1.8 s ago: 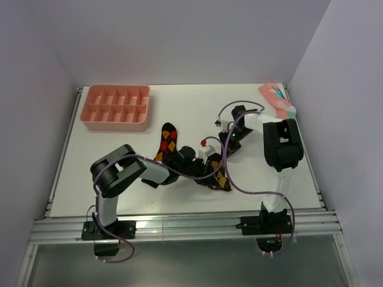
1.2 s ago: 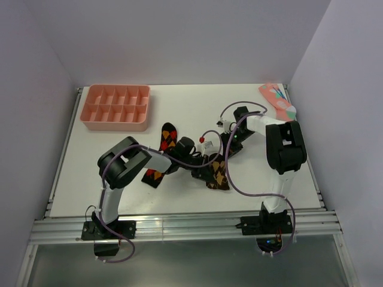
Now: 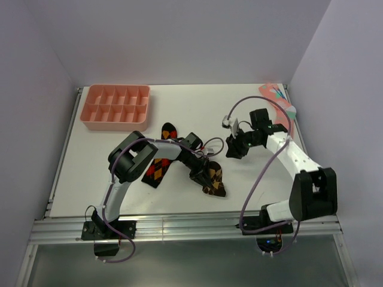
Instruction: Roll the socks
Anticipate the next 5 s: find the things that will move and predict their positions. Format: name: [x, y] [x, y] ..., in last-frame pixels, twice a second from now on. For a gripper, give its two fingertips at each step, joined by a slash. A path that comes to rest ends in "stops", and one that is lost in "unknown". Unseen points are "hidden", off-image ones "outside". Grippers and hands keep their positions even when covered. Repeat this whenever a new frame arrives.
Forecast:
robot's left gripper: [210, 189]/[210, 189] [210, 189]/[210, 189] [210, 188]/[210, 188] [210, 189]/[210, 189] [209, 188]/[209, 188] [209, 189]/[209, 189] [207, 188]/[209, 187] [207, 185]/[209, 184] [205, 173]/[208, 171] [199, 173]/[202, 171] [205, 172]/[209, 174]
robot's right gripper: [226, 156]/[228, 150] [220, 186]/[220, 178] [219, 193]/[218, 184] [216, 196]/[215, 186] [215, 196]/[214, 186] [214, 193]/[213, 187] [213, 193]/[213, 188] [212, 191]/[213, 187] [213, 190]/[213, 186] [217, 185]/[217, 183] [220, 179]/[221, 178]

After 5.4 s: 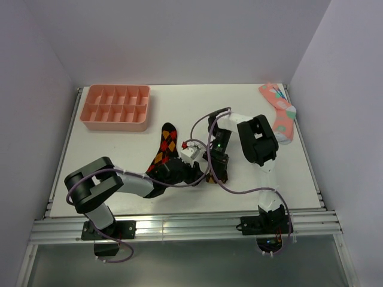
brown argyle sock: [217, 170] [218, 171] [219, 173] [221, 175] [222, 176] [225, 176] [228, 174] [229, 174] [228, 177] [223, 182] [220, 183]
robot's left gripper: [201, 171]/[206, 174] [207, 170]/[213, 176] [213, 178]/[218, 185] [217, 178]/[221, 186] [222, 179]/[225, 186] [224, 180]/[226, 185] [228, 178]/[230, 182] [228, 178]/[230, 181] [226, 181]/[229, 183] [221, 186]/[223, 188] [218, 188]/[221, 188]
robot's right gripper: [219, 179]/[220, 178] [220, 185]/[221, 184] [221, 184]/[222, 184] [223, 184]/[224, 184] [225, 184]/[227, 184] [228, 184]/[229, 183] [228, 174]/[231, 172] [232, 157]/[235, 155] [240, 155]/[244, 153] [248, 155]/[252, 154] [244, 164]/[247, 159]

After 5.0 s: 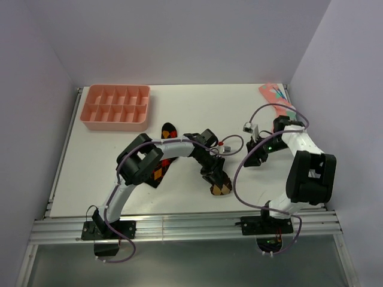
robot's left gripper: [218, 188]/[221, 188] [217, 189]/[220, 189] [216, 189]/[220, 188] [216, 189]/[219, 188] [216, 189]/[219, 188] [216, 189]/[219, 189] [215, 190]/[218, 189] [213, 188]/[216, 187] [211, 176]/[216, 174] [198, 166]/[204, 165] [200, 170]/[207, 171]
robot's right gripper: [243, 165]/[246, 161] [232, 179]/[233, 168] [227, 193]/[225, 181] [226, 192]/[224, 180] [225, 192]/[223, 179] [224, 195]/[222, 183] [222, 194]/[221, 185] [221, 190]/[220, 187] [220, 189]/[220, 186] [221, 188]/[220, 185] [224, 184]/[224, 183]

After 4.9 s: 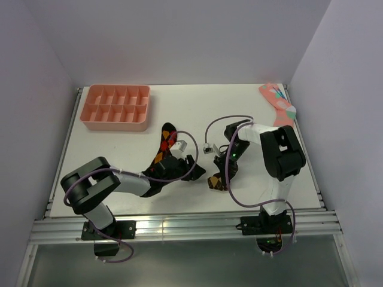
robot's left gripper: [198, 169]/[205, 170] [206, 168]/[213, 172] [214, 174]/[220, 180] [215, 177]/[220, 185] [218, 183]/[218, 183] [221, 181]/[221, 181] [219, 175]/[219, 175] [216, 176]/[216, 176] [215, 177]/[215, 177] stops
robot's right gripper: [223, 184]/[223, 183] [224, 184]/[224, 183] [226, 185]/[227, 184] [226, 185]/[227, 184] [227, 185]/[228, 184] [229, 183]/[232, 180] [227, 173]/[232, 168] [227, 167]/[232, 161] [232, 162]/[235, 156] [229, 179]/[230, 170] [225, 180]/[227, 170]

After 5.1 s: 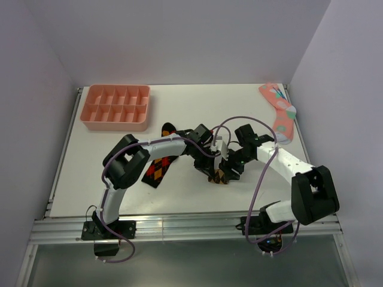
robot's left gripper: [213, 177]/[213, 177] [213, 177]/[213, 177] [213, 177]/[213, 177] [212, 177]/[212, 177] [206, 176]/[213, 176] [201, 175]/[209, 173] [209, 180]/[218, 176] [213, 185]/[220, 177] [212, 182]/[219, 172] stops
robot's right gripper: [225, 179]/[226, 169] [224, 177]/[226, 166] [223, 180]/[225, 171] [223, 177]/[224, 175] [223, 176]/[223, 175] [222, 176]/[223, 174] [223, 176]/[223, 174] [223, 176]/[223, 174] [223, 176]/[224, 174] [224, 176]/[224, 175] [226, 180]/[226, 179]

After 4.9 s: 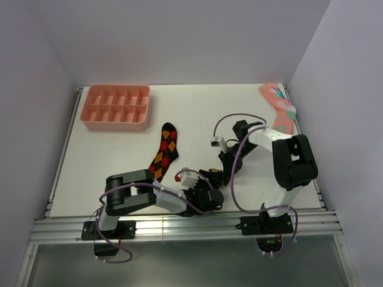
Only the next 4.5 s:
brown argyle sock: [218, 177] [222, 179] [226, 181] [229, 182] [230, 182] [231, 182] [230, 182] [211, 169] [193, 141] [167, 93]
robot's left gripper: [214, 181]/[221, 172] [218, 183]/[223, 173] [219, 185]/[225, 175] [224, 186]/[229, 176] [227, 186]/[230, 180] [227, 185]/[230, 179] [224, 183]/[227, 177] [207, 171]/[211, 167] [193, 143]/[197, 140] [156, 84]/[159, 81]
robot's right gripper: [225, 178]/[225, 177] [228, 183]/[228, 182] [229, 184]/[230, 184] [233, 185]/[233, 184] [235, 186]/[235, 185] [235, 185]/[237, 182] [237, 175]/[243, 167] [245, 164]/[253, 156] [248, 161]/[257, 153] [249, 160]/[259, 151]

